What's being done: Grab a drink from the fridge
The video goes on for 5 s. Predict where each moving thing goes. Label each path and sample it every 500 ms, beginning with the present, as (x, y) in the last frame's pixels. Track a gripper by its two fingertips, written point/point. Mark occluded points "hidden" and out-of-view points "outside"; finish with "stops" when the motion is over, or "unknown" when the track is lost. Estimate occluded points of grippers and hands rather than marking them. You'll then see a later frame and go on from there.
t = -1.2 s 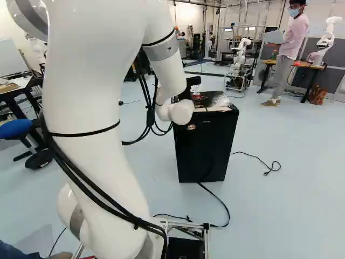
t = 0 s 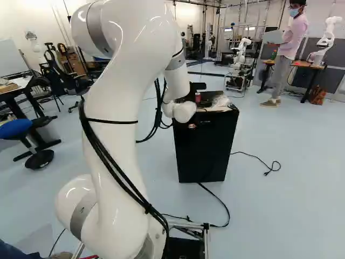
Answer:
red soda can: (197, 98) (197, 98) (197, 97) (197, 92) (195, 91) (194, 90) (191, 89) (183, 94) (174, 99) (165, 109) (160, 117)
robot's right gripper: (190, 101)/(209, 101) (190, 100)/(207, 100) (195, 99)/(202, 99) (196, 94)/(203, 94) (196, 89)/(203, 89) (195, 89)/(202, 89) (191, 90)/(198, 90) (183, 93)/(191, 94) (173, 101)/(181, 101) (165, 110)/(173, 110) (160, 118)/(168, 118)

